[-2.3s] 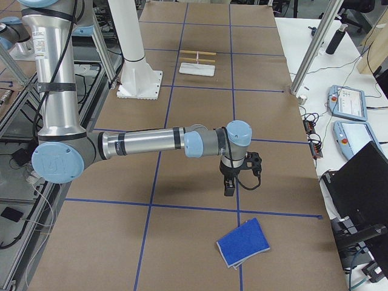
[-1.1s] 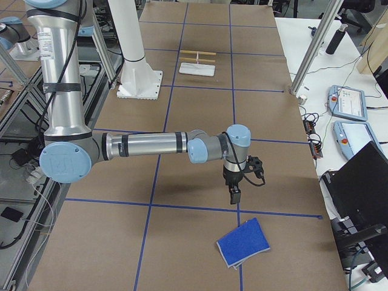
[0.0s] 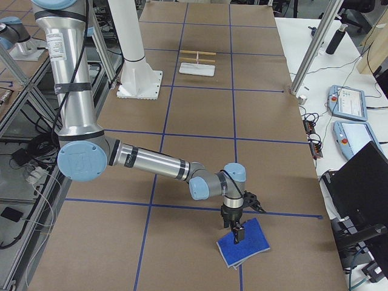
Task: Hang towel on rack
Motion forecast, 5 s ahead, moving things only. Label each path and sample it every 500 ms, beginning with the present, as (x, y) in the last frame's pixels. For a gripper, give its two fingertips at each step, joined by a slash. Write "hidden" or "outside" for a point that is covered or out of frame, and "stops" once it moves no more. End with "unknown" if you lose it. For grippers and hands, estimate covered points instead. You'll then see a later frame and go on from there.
blue towel: (243, 243) (243, 243) (243, 243) (243, 243) (243, 243) (245, 242) (248, 238) (251, 234) (253, 220) (251, 185) (248, 149)
robot's right gripper: (226, 228)/(236, 243) (226, 232)/(233, 242) (226, 232)/(232, 241) (225, 235)/(230, 242) (226, 236)/(229, 241) (229, 238)/(229, 238) (234, 234)/(235, 235) (243, 225)/(243, 225) (254, 200)/(254, 201) (253, 166)/(254, 166) (247, 136)/(247, 136)

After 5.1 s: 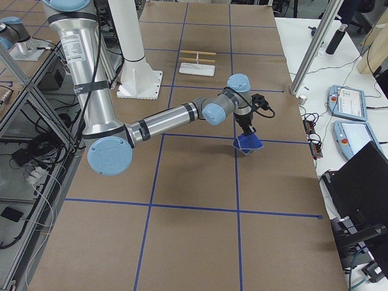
blue towel: (248, 143) (244, 109) (241, 90) (238, 76) (237, 68) (235, 64) (234, 61) (233, 62) (232, 64) (232, 66) (234, 67)
robot's left gripper: outside/(231, 1) (237, 10)/(240, 13) (232, 28)/(241, 29) (228, 49)/(239, 47) (227, 56)/(240, 53) (228, 58)/(240, 55) (227, 60)/(240, 56) (232, 61)/(239, 59) (237, 61)/(237, 60) stops
robot's right gripper: (246, 131)/(246, 131) (242, 102)/(242, 102) (239, 80)/(239, 80) (237, 66)/(237, 67) (234, 59)/(234, 59) (233, 54)/(233, 54) (232, 52)/(232, 53) (230, 52)/(230, 53) (229, 54)/(229, 54) (226, 57)/(227, 61) (221, 58)/(222, 69)

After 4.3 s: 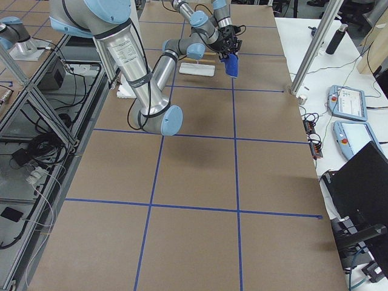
blue towel: (231, 65) (233, 67) (234, 68) (222, 64) (210, 60) (199, 56) (200, 57) (202, 57) (203, 57) stops
robot's left gripper: (237, 60)/(237, 60) (237, 58)/(237, 58) (236, 56)/(236, 56) (228, 49)/(229, 49) (211, 51)/(211, 51) (205, 45)/(205, 45) (207, 39)/(207, 39) (209, 41)/(209, 41) (209, 46)/(210, 45) (207, 47)/(212, 43) (216, 37)/(218, 38)
robot's right gripper: (228, 57)/(228, 57) (223, 57)/(224, 65) (218, 62)/(220, 74) (225, 77)/(226, 88) (236, 94)/(239, 104) (246, 108)/(251, 119) (252, 114)/(256, 126) (253, 117)/(258, 130) (253, 117)/(258, 130) (255, 118)/(260, 130) (257, 125)/(263, 139)

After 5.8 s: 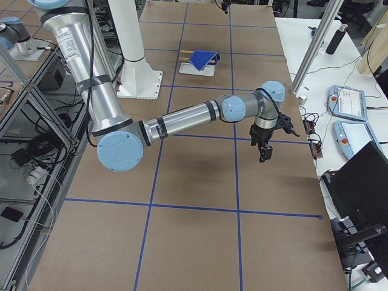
robot's left gripper: (229, 7)/(226, 15) outside/(222, 0) outside stops
robot's right gripper: (253, 145)/(261, 160) (255, 153)/(262, 170) (253, 163)/(260, 180) (241, 179)/(246, 198) (226, 184)/(228, 204) (220, 184)/(222, 204) stops

